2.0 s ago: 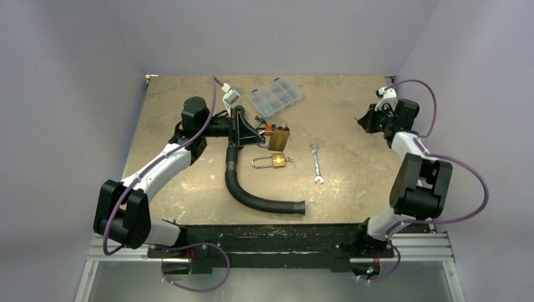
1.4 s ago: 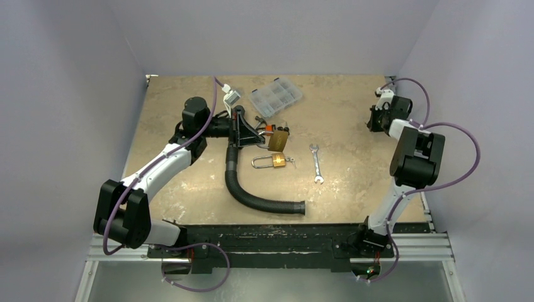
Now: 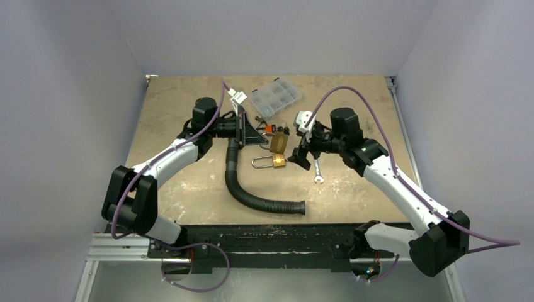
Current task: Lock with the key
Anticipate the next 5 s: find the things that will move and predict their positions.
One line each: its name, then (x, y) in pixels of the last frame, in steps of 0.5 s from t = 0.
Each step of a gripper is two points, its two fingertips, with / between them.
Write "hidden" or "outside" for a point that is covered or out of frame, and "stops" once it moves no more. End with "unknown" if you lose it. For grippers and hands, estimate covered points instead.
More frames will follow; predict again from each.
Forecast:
brass padlock with short shackle: (275, 142) (278, 147) (283, 148) (306, 135) (350, 118) (352, 126) stops
robot's left gripper: (268, 141)/(268, 141) (275, 147)/(275, 147) (275, 147)/(275, 147) (265, 134)/(271, 140) (264, 133)/(269, 140) (263, 132)/(269, 140) (263, 132)/(269, 140) (262, 134)/(268, 143) (257, 126)/(265, 143) (269, 143)/(274, 162) (271, 147)/(275, 165)
robot's right gripper: (289, 157)/(298, 134) (279, 163)/(286, 138) (280, 158)/(286, 139) (308, 143)/(318, 130) (346, 125)/(361, 120) (346, 131)/(360, 128) (345, 131)/(361, 128) (343, 125)/(363, 122) (337, 109)/(356, 104) (326, 126)/(341, 123) (325, 126)/(339, 123)

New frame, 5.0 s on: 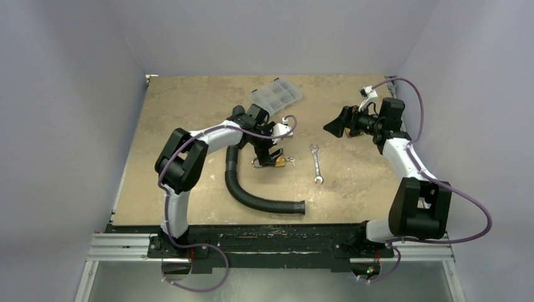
brass padlock with long shackle: (270, 161) (271, 163) (270, 164) (267, 165) hidden hidden hidden hidden hidden (285, 135) (283, 134)
small silver keys on a ring: (290, 160) (290, 160) (290, 160) (289, 162) hidden hidden hidden hidden hidden (303, 148) (306, 145)
robot's left gripper: (271, 148)/(275, 166) (275, 151)/(279, 169) (276, 152)/(282, 169) (276, 156)/(280, 167) (276, 155)/(276, 169) (280, 153)/(278, 168) (283, 154)/(281, 168) (285, 153)/(283, 167) (286, 150)/(284, 166) (266, 118)/(273, 141) (253, 115)/(259, 136)
robot's right gripper: (325, 126)/(339, 123) (324, 127)/(338, 124) (324, 127)/(338, 124) (321, 132)/(334, 129) (299, 146)/(307, 142) (288, 153)/(291, 148) (286, 159)/(287, 156) (284, 162)/(283, 164) (285, 160)/(284, 162) (293, 147)/(293, 147) (295, 142)/(296, 140)

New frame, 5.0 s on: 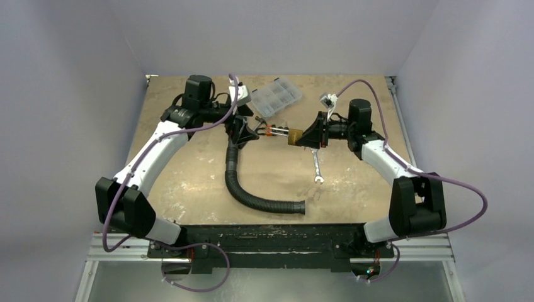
brass padlock with long shackle: (283, 134) (278, 154) (277, 155) (276, 154) (274, 160) (274, 166) (277, 168) (278, 164) (281, 153) stops
small silver keys on a ring: (306, 145) hidden hidden hidden (293, 161) (294, 167) hidden hidden hidden hidden hidden
robot's left gripper: (253, 115)/(259, 136) (267, 135)/(269, 160) (266, 151)/(267, 169) (269, 162)/(269, 163) (265, 168)/(265, 169) (265, 174)/(265, 175) (269, 176)/(269, 176) (270, 169)/(269, 177) (254, 142)/(256, 154) (268, 147)/(268, 156) (275, 155)/(275, 156)
robot's right gripper: (295, 143)/(296, 140) (289, 160)/(289, 156) (288, 159)/(288, 155) (286, 159)/(287, 155) (290, 175)/(291, 157) (290, 179)/(289, 160) (284, 178)/(283, 165) (283, 172)/(283, 168) (289, 157)/(289, 153) (287, 158)/(287, 155) (286, 162)/(286, 159)

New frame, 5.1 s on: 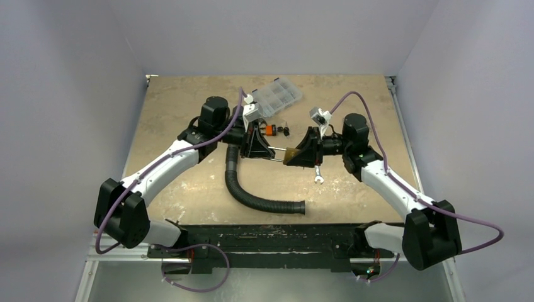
brass padlock with long shackle: (282, 155) (283, 150) (283, 143) (283, 139) (283, 139) (282, 140) (282, 140) (281, 140) (287, 139) stops
robot's left gripper: (276, 155)/(276, 156) (277, 150)/(277, 151) (275, 141)/(275, 142) (276, 138)/(276, 139) (276, 138)/(276, 138) (278, 139)/(278, 139) (282, 140)/(282, 140) (285, 142)/(285, 142) (270, 132)/(271, 139) (272, 138)/(272, 138) (277, 142)/(277, 142)
robot's right gripper: (286, 162)/(285, 159) (283, 160)/(282, 152) (286, 148)/(284, 135) (286, 148)/(284, 139) (284, 144)/(283, 142) (283, 145)/(282, 143) (282, 146)/(281, 144) (281, 147)/(281, 144) (289, 145)/(288, 142) stops

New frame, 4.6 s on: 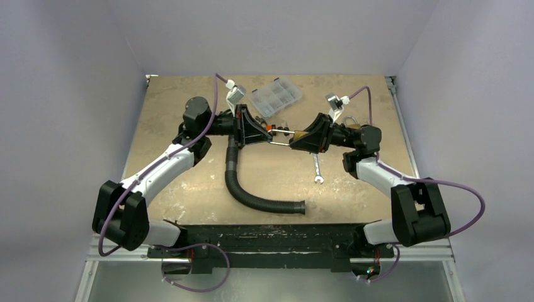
brass padlock with long shackle: (288, 138) (290, 142) (288, 141) (286, 140) (284, 139) (282, 136) (282, 137) (282, 139) (279, 136) stops
small silver keys on a ring: hidden hidden hidden hidden hidden (303, 139) (303, 142) (303, 146) (318, 141) (336, 132) (357, 141)
robot's left gripper: (273, 138)/(273, 138) (277, 143)/(277, 143) (277, 143)/(277, 144) (277, 145)/(277, 145) (271, 139)/(271, 139) (268, 136)/(268, 136) (267, 137)/(267, 137) (267, 137)/(267, 138) (266, 136)/(266, 137) stops
robot's right gripper: (290, 144)/(289, 142) (289, 147)/(289, 145) (286, 147)/(286, 145) (286, 149)/(285, 146) (286, 145)/(286, 142) (298, 142)/(298, 133) (303, 141)/(302, 136) (303, 139)/(303, 139) (310, 138)/(310, 138) (339, 127)/(339, 127) (370, 139)/(370, 139)

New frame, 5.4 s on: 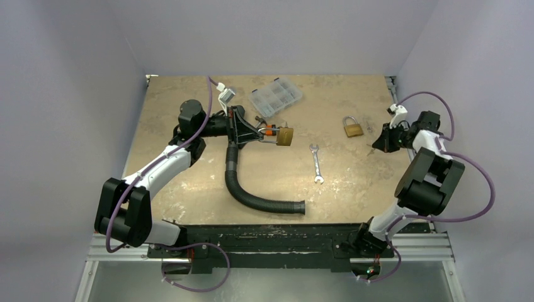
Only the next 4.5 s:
brass padlock with long shackle: (275, 135) (275, 135) (279, 139) (283, 145) (286, 148) (286, 149) (287, 149) (290, 148) (309, 147) (340, 154)
robot's left gripper: (263, 136)/(263, 136) (263, 136)/(263, 136) (267, 139)/(267, 139) (273, 145)/(273, 145) (275, 147)/(275, 147) (275, 148)/(276, 148) (276, 147)/(276, 147) (276, 146)/(276, 146) (272, 142)/(276, 144) (271, 142)/(275, 146)
robot's right gripper: (373, 145)/(373, 145) (372, 149)/(382, 146) (343, 138)/(360, 122) (306, 150)/(314, 126) (294, 156)/(298, 131) (288, 159)/(291, 135) (288, 161)/(292, 137) (289, 156)/(293, 140) (317, 154)/(322, 139) (347, 163)/(351, 150)

